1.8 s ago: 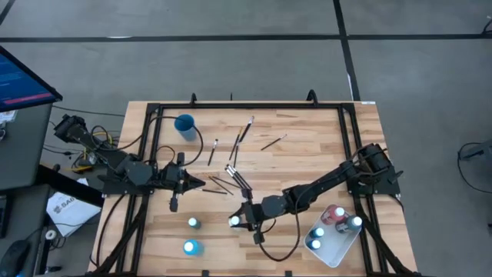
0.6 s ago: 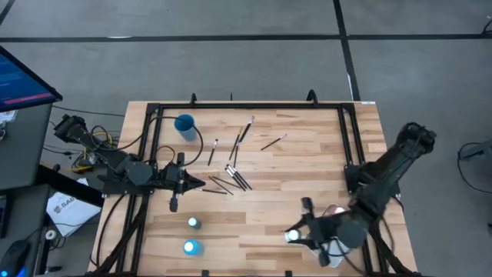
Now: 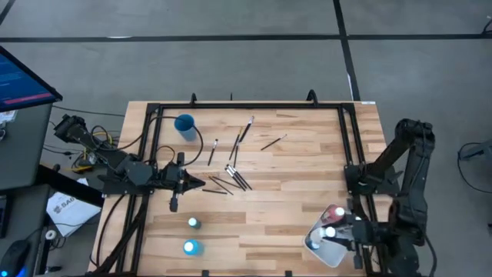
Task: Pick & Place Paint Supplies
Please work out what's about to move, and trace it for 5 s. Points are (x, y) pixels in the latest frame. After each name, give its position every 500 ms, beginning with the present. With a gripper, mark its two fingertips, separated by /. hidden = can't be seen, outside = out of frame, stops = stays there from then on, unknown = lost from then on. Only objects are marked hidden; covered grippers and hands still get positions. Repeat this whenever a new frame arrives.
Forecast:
white paint bottle: (322, 234) (335, 238) (332, 240) (330, 242) stops
robot's left gripper: (205, 183)/(205, 183) (205, 183)/(205, 183) (205, 183)/(205, 183) (206, 183)/(206, 183) (206, 183)/(206, 183) (206, 183)/(206, 183) (199, 204)/(198, 206) (186, 231)/(180, 239) (190, 235)/(184, 244) (190, 233)/(182, 245) (192, 234)/(183, 248)
robot's right gripper: (323, 236)/(322, 228) (335, 242)/(334, 234) (331, 242)/(331, 234) (326, 243)/(327, 236) (327, 245)/(328, 237) (324, 244)/(326, 231) (318, 238)/(318, 222) (312, 233)/(311, 216) stops

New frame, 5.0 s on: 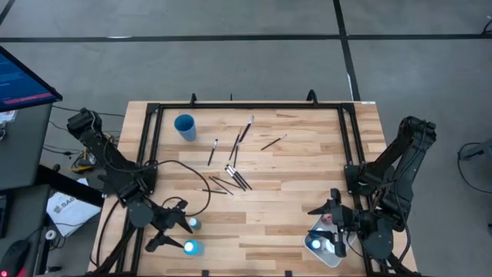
light blue paint bottle: (193, 247) (194, 247) (195, 246) (196, 245) (200, 240) (216, 223) (235, 216) (252, 212) (258, 210) stops
robot's left gripper: (192, 234)/(183, 248) (195, 239)/(186, 252) (198, 240)/(190, 254) (199, 240)/(194, 250) (205, 235)/(201, 242) (217, 219)/(215, 226) (237, 208)/(235, 215) (260, 206)/(259, 214) (263, 204)/(262, 212) (263, 201)/(260, 218) (244, 190)/(241, 208)
robot's right gripper: (308, 231)/(308, 214) (308, 231)/(308, 214) (308, 231)/(308, 214) (308, 231)/(308, 214) (308, 231)/(308, 214) (308, 231)/(308, 214) (305, 225)/(305, 209) (303, 223)/(303, 208) (303, 223)/(304, 207) (298, 216)/(300, 201) (274, 211)/(275, 196)

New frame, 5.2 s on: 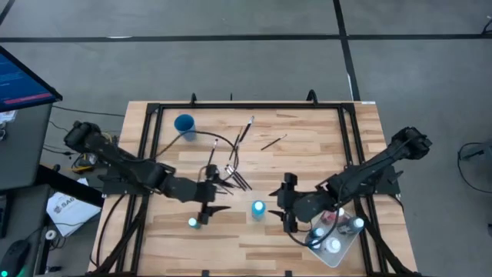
light blue paint bottle: (258, 209) (258, 209) (258, 209) (258, 209) (260, 211) (268, 214) (289, 214) (302, 194) (302, 181) stops
robot's left gripper: (233, 188)/(230, 206) (217, 182)/(215, 202) (213, 183)/(210, 203) stops
robot's right gripper: (269, 211)/(269, 197) (263, 208)/(263, 193) (254, 214)/(253, 200) (255, 213)/(255, 201) (256, 210)/(256, 204) (263, 218)/(262, 210) (286, 218)/(285, 210) (307, 209)/(307, 205) (311, 184)/(313, 173) (315, 156)/(326, 152) (312, 164)/(322, 162)

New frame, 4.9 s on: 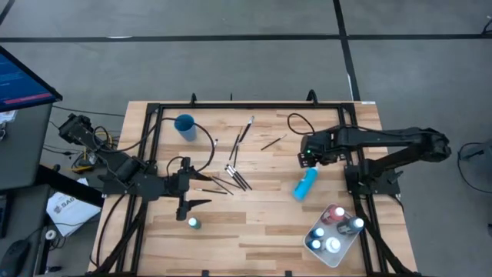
robot's right gripper: (310, 162)/(320, 161) (310, 166)/(319, 167) (306, 165)/(315, 167) (300, 165)/(309, 165) (297, 164)/(305, 163) (300, 168)/(308, 167) (296, 165)/(303, 163) (297, 166)/(303, 163) (299, 173)/(302, 170) (298, 167)/(307, 159) (293, 169)/(302, 161)

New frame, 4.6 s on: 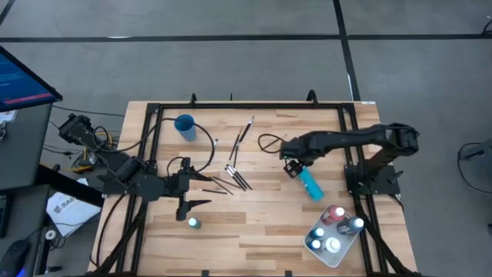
light blue paint bottle: (309, 183) (310, 183) (311, 183) (318, 184) (325, 185) (334, 189) (338, 188) (333, 180) (330, 195) (334, 214) (335, 221)
robot's right gripper: (297, 166)/(307, 158) (291, 171)/(299, 164) (295, 172)/(299, 168) (290, 166)/(294, 162) (306, 165)/(310, 161) (322, 170)/(326, 166) (329, 172)/(333, 168) (326, 164)/(329, 159) (323, 181)/(324, 175) (327, 201)/(328, 195) (329, 209)/(330, 202)

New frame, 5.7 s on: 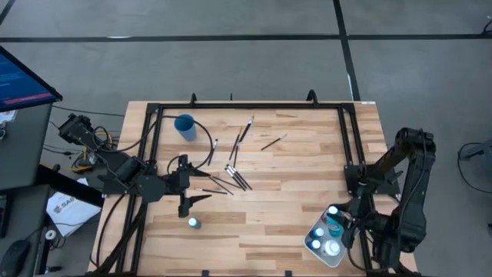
robot's left gripper: (211, 176)/(212, 195) (211, 176)/(212, 195) (211, 176)/(212, 195) (211, 176)/(212, 195) (206, 195)/(203, 213) (193, 213)/(188, 231) (190, 209)/(187, 226) (195, 212)/(191, 229) stops
robot's right gripper: (327, 213)/(330, 207) (325, 219)/(328, 213) (324, 220)/(327, 213) (324, 219)/(329, 210) (317, 213)/(323, 198) (304, 207)/(310, 192) (298, 207)/(304, 192) stops

